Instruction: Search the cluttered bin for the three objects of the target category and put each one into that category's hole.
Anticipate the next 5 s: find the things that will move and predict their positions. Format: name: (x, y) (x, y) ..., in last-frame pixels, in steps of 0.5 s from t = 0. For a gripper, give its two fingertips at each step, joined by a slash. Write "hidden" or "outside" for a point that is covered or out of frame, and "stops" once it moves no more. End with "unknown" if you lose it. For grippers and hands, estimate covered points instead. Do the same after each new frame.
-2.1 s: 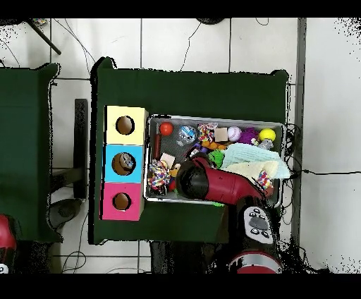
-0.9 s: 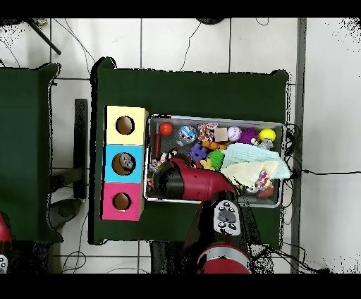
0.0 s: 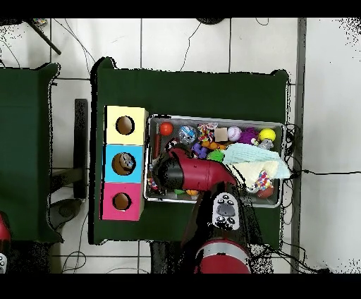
gripper: (184, 141)/(193, 147) (184, 141)/(193, 147) (181, 144)/(190, 151) (183, 147)/(191, 154) (185, 145)/(193, 152) (189, 138)/(196, 145) (190, 134)/(197, 141) stops

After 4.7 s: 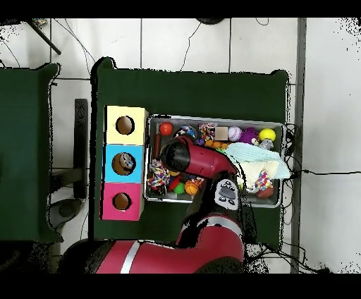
red ball: (166, 129) (166, 129) (166, 129) (166, 129) (166, 129) (166, 129) (166, 129) (166, 129) (165, 129) (162, 128) (159, 130)
clear plastic toy with blue label: (187, 134) (187, 134) (187, 134) (183, 134) (181, 135) (181, 135) (180, 136) (180, 137) (179, 137) (176, 137) (170, 139)
gripper: (189, 134)/(197, 141) (189, 133)/(197, 140) (190, 130)/(198, 136) (193, 135)/(194, 135) (192, 135)/(192, 135) (192, 135)/(192, 135) (188, 133)/(196, 139) (187, 133)/(195, 139) (186, 131)/(194, 137) (179, 128)/(187, 134) (171, 129)/(179, 134)

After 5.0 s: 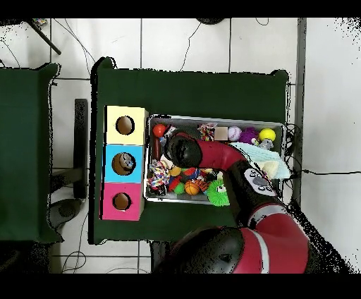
red ball: (159, 130) (160, 131) (159, 126) (158, 125) (158, 125) (169, 129) (177, 128) (181, 128) (182, 128) (182, 128) (166, 132)
clear plastic toy with blue label: (170, 139) (169, 140) (170, 143) (171, 143) (178, 142) (180, 143) (186, 141) (191, 139) (191, 139) (190, 138) (187, 137)
gripper: (171, 129)/(179, 135) (172, 134)/(172, 134) (168, 134)/(168, 134) (169, 133)/(169, 133) (164, 135)/(173, 139) (165, 141)/(174, 145) (176, 137)/(184, 142) (179, 134)/(187, 139) (180, 134)/(188, 140) (181, 138)/(188, 145) (183, 142)/(190, 149)

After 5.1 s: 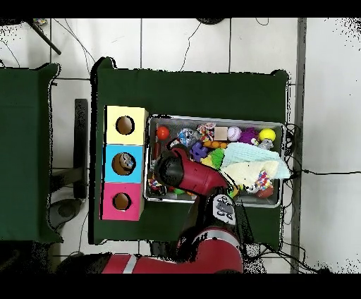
gripper: (183, 142)/(190, 149) (186, 137)/(192, 145) (188, 134)/(194, 142) (192, 131)/(198, 139) (193, 131)/(198, 139) (192, 134)/(192, 134) (192, 134)/(192, 134) (191, 131)/(195, 138) (191, 132)/(197, 139) (191, 130)/(197, 138) (196, 126)/(203, 134)

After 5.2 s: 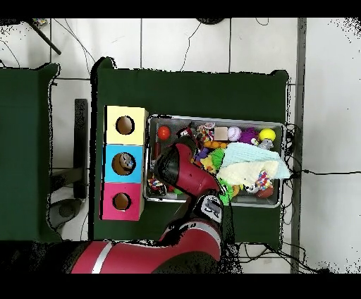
clear plastic toy with blue label: (188, 135) (188, 135) (187, 136) (186, 136) (184, 136) (183, 136) (176, 138) (172, 140) (171, 140) (169, 141) (166, 141)
multicoloured rope knot toy: (207, 133) (207, 133) (207, 132) (206, 132) (204, 133) (203, 134) (194, 135) (190, 134) (191, 135) (189, 135) (186, 135)
purple building block: (200, 153) (199, 154) (197, 155) hidden hidden hidden (194, 152) stops
gripper: (197, 126)/(203, 134) (201, 126)/(207, 134) (201, 131)/(207, 139) (202, 130)/(208, 138) (201, 133)/(207, 141) (199, 134)/(205, 142) (188, 132)/(194, 140) (185, 132)/(191, 140) (186, 132)/(191, 140) (185, 132)/(190, 141) (182, 132)/(186, 141)

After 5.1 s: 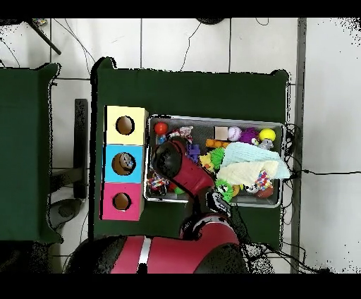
red ball: (161, 129) (164, 129) (168, 129) stops
clear plastic toy with blue label: (166, 142) (165, 143) (165, 144) (166, 144) (166, 145) (167, 145) (168, 145) (172, 146) stops
multicoloured rope knot toy: (185, 135) (183, 135) (184, 136) (185, 136) (184, 136) (183, 139) (184, 144) (192, 149) (206, 146) (226, 144) (218, 139)
gripper: (180, 133)/(184, 142) (181, 140)/(181, 140) (180, 140)/(180, 140) (183, 141)/(183, 141) (184, 144)/(184, 144) (183, 145)/(183, 145) (183, 156)/(183, 156) (191, 156)/(191, 156) (207, 155)/(207, 155) (228, 148)/(233, 157) (230, 147)/(236, 158)

